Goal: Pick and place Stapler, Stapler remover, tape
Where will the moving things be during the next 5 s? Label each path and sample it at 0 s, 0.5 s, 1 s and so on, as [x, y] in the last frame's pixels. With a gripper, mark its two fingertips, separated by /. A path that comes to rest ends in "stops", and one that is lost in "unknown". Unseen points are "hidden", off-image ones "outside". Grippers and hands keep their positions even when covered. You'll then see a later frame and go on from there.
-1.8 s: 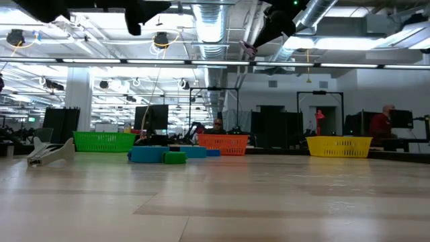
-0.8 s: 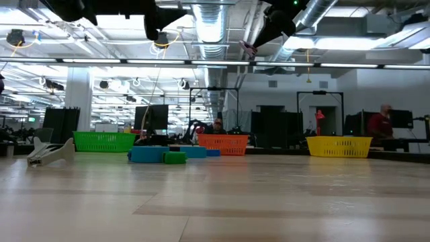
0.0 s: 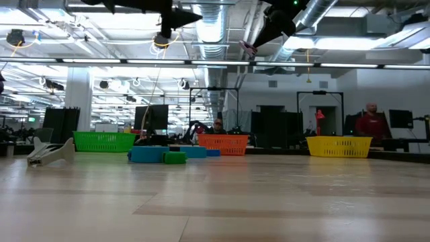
pink staple remover: [248, 48] [248, 48] [248, 48] [247, 48] [245, 45] [243, 40] [244, 41] [244, 42] [244, 43] [245, 44] [239, 44]
robot's left gripper: [203, 18]/outside [224, 35]/[231, 19] [228, 41]/[236, 26] [229, 38]/[236, 21] [236, 43]/[243, 26] [240, 41]/[249, 23] [237, 46]/[245, 31] [239, 42]/[243, 34] [241, 39]/[242, 37] [242, 37]/[242, 36] [238, 41]/[238, 40]
robot's right gripper: [254, 46]/[254, 46] [254, 46]/[254, 46] [255, 47]/[255, 47] [255, 47]/[255, 47] [251, 42]/[251, 42] [250, 39]/[250, 39] [251, 41]/[251, 41] [251, 41]/[251, 41] [251, 41]/[251, 41] [251, 41]/[251, 40] [249, 34]/[247, 31]

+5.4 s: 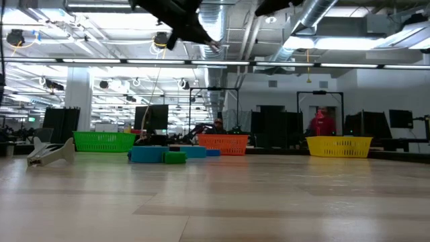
pink staple remover: [213, 46] [168, 55] [142, 86] [123, 106] [115, 111] [114, 112] hidden hidden hidden hidden hidden
robot's left gripper: [209, 41]/[209, 40] [161, 48]/[162, 47] [141, 81]/[142, 81] [123, 102]/[124, 102] [113, 106]/[115, 107] [112, 105]/[116, 106] [113, 106]/[121, 107] [123, 92]/[131, 91] [148, 72]/[153, 67] [158, 60]/[161, 53] [172, 36]/[173, 27]

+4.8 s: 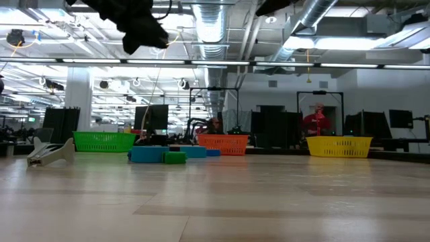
blue tape roll: [150, 155] [150, 155] [150, 155] [150, 155] [150, 155] [150, 155] [150, 155] [150, 155] [150, 154] [150, 144] [169, 66]
robot's left gripper: [167, 46]/[168, 37] [173, 34]/[173, 25] [174, 25]/[170, 12] [174, 22]/[167, 7] [169, 54]/[151, 40] [158, 112]/[135, 107] [154, 142]/[133, 145] [148, 152]/[133, 156] [143, 154]/[135, 155] [144, 140]/[142, 140] [169, 29]/[168, 27]
robot's right gripper: [257, 15]/[257, 15] [267, 23]/[267, 27] [274, 27]/[273, 32] [270, 28]/[270, 35] [259, 21]/[259, 29] [255, 17]/[256, 24] [255, 17]/[256, 24] [255, 17]/[256, 24] [255, 17]/[256, 24] [255, 17]/[256, 24] [252, 14]/[253, 22]

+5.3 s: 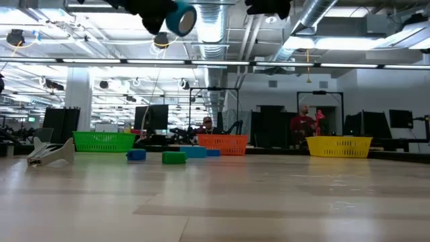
blue tape roll: [181, 19] hidden hidden hidden hidden hidden hidden hidden hidden [226, 1] [244, 24]
robot's left gripper: [179, 8]/[178, 6] outside outside outside outside outside outside outside outside outside outside
robot's right gripper: [246, 5]/[248, 13] outside outside outside outside outside outside outside outside outside [240, 20]/[240, 21]

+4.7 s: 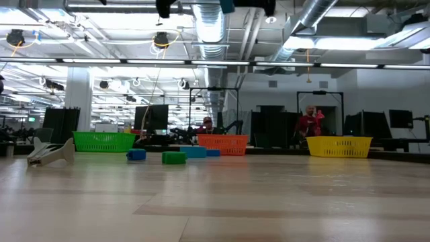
blue tape roll: [226, 1] [256, 40] [288, 73] [313, 93] hidden hidden hidden hidden hidden hidden hidden
robot's left gripper: outside outside outside outside outside outside outside [193, 8]/outside [199, 54]/[196, 40] [197, 106]/[194, 99] [193, 130]/[188, 130]
robot's right gripper: [230, 2]/[231, 3] [255, 40]/[256, 40] [291, 72]/[291, 72] [318, 90]/[319, 90] [334, 103]/[336, 103] [332, 105]/[339, 102] [313, 93]/[322, 92] [289, 70]/[295, 74] [280, 40]/[285, 47] [281, 12]/[284, 21] [273, 25]/[277, 33]

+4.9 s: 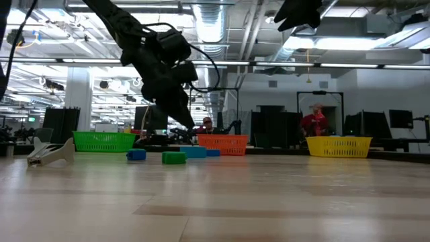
blue tape roll: [193, 153] [193, 153] [193, 153] [193, 153] [192, 153] [192, 148] [196, 113] [199, 36] [205, 3] hidden hidden
robot's left gripper: [194, 127]/[189, 126] [190, 147]/[184, 151] [195, 145]/[188, 151] [195, 150]/[190, 156] [194, 151]/[191, 155] [193, 152]/[192, 154] [201, 112]/[201, 113] [199, 28]/[199, 28] outside outside outside
robot's right gripper: [275, 22]/[279, 30] [273, 27]/[277, 35] [273, 27]/[277, 34] [274, 28]/[277, 35] [274, 25]/[277, 32] [274, 26]/[276, 32] [274, 26]/[276, 32] [266, 16]/[268, 22] outside/[258, 7] outside outside/[237, 7]

